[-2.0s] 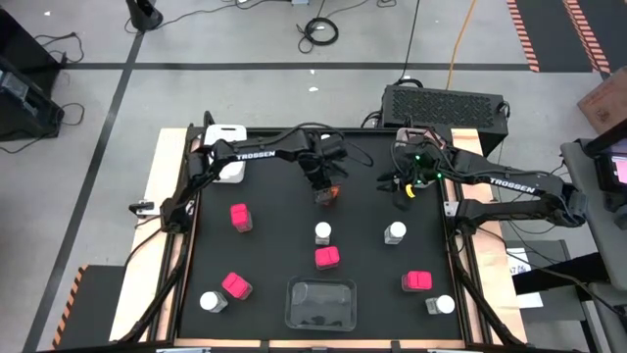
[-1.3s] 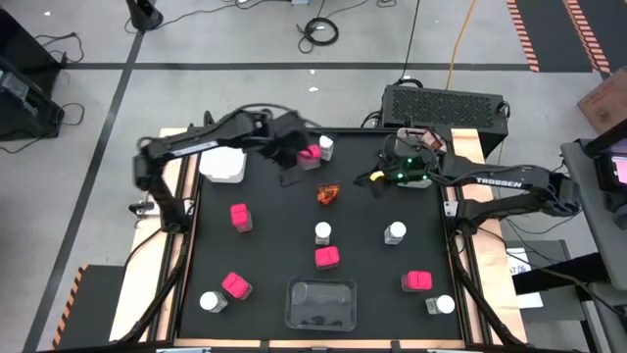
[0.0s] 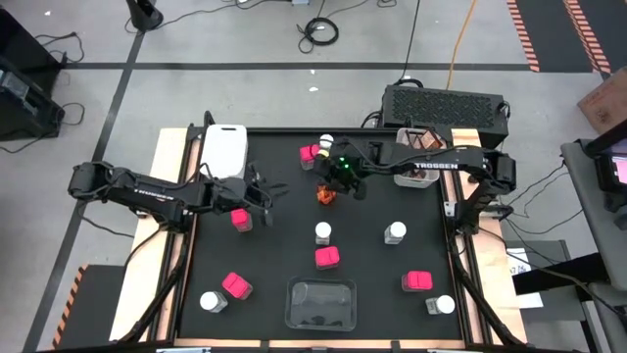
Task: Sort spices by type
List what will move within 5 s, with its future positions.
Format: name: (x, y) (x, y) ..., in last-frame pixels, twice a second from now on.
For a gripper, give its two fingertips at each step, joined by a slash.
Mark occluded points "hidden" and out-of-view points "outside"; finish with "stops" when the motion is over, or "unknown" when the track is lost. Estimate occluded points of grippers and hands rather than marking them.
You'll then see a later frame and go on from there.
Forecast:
left gripper: (288, 192)/(287, 184) (289, 195)/(288, 188) (290, 200)/(290, 193) (290, 203)/(290, 196) stops
right gripper: (324, 192)/(319, 185) (329, 181)/(322, 176) (333, 185)/(324, 180) (332, 189)/(323, 184) (331, 192)/(322, 188) (330, 184)/(321, 180) (330, 188)/(321, 186) (331, 184)/(322, 182) (332, 180)/(322, 178) (332, 184)/(320, 182) (330, 192)/(317, 188)

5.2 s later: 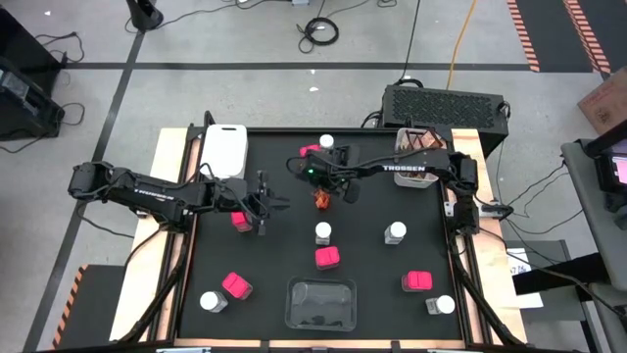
orange spice packet: (322, 197) (322, 197) (323, 198) (323, 197) (333, 190) (389, 167) (416, 156) (416, 159) (414, 162) stops
right gripper: (329, 195)/(315, 191) (329, 193)/(317, 190) (327, 194)/(319, 191) (326, 193)/(320, 191) (336, 185)/(331, 184) (391, 163)/(386, 162) (417, 152)/(412, 151) (418, 156)/(413, 154) (416, 159)/(411, 156) stops

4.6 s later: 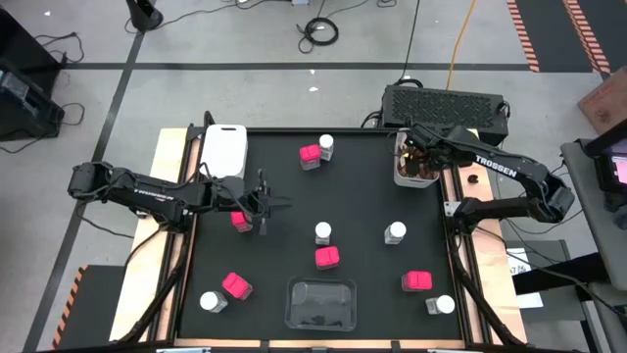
left gripper: (292, 206)/(292, 198) (292, 206)/(292, 198) (292, 206)/(292, 198) (287, 207)/(288, 199) (262, 212)/(269, 203) (238, 220)/(249, 213) (236, 216)/(250, 209) (233, 219)/(253, 215) stops
right gripper: (415, 161)/(409, 158) (415, 157)/(407, 153) (415, 153)/(405, 148) (390, 165)/(383, 157) (352, 187)/(353, 176) (336, 206)/(337, 195) (338, 212)/(338, 201) (341, 208)/(341, 198) (344, 210)/(344, 199) stops

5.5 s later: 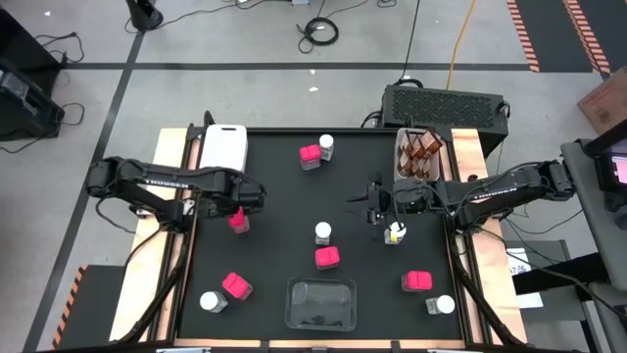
clear jar with pink lid: (238, 219) (236, 220) (237, 220) (238, 220) (240, 221) (288, 206) (307, 203) (312, 209) stops
left gripper: (227, 215)/(249, 215) (226, 216)/(246, 216) (227, 217)/(245, 216) (229, 220)/(245, 215) (232, 224)/(246, 215) (277, 208)/(287, 196) (297, 206)/(306, 193) (302, 212)/(311, 199) (304, 215)/(312, 202) (304, 215)/(312, 201) (299, 216)/(310, 196)
right gripper: (346, 212)/(346, 200) (346, 212)/(346, 200) (346, 212)/(346, 200) (346, 212)/(346, 200) (346, 212)/(346, 200) (346, 201)/(348, 190) (337, 205)/(337, 193) (322, 216)/(320, 198) (316, 220)/(312, 201) stops

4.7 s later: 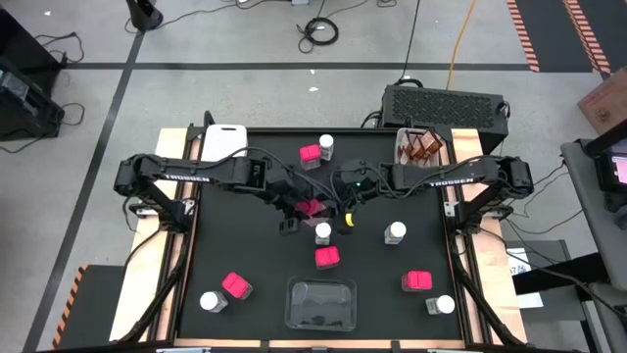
clear jar with pink lid: (312, 211) (312, 209) (319, 231) (324, 270) (316, 294) (308, 302) stops
left gripper: (304, 215)/(312, 201) (296, 217)/(309, 193) (276, 204)/(272, 183) (280, 214)/(280, 193) (283, 218)/(283, 197) stops
right gripper: (315, 219)/(312, 204) (315, 218)/(312, 203) (326, 235)/(319, 221) (332, 275)/(323, 261) (325, 298)/(315, 285) (318, 305)/(307, 292) (320, 307)/(309, 295) stops

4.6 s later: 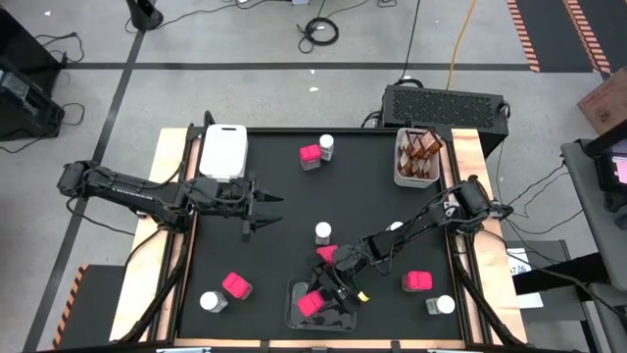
clear jar with pink lid: (313, 302) (312, 303) (311, 304) (311, 307) (312, 308) (312, 308) hidden hidden (340, 318) stops
right gripper: (325, 309)/(308, 290) (323, 311)/(307, 292) (320, 313)/(306, 294) (318, 315)/(306, 298) (318, 315)/(307, 299) (319, 315)/(308, 299) (328, 315)/(317, 301) (340, 318)/(328, 304) (344, 321)/(331, 308) stops

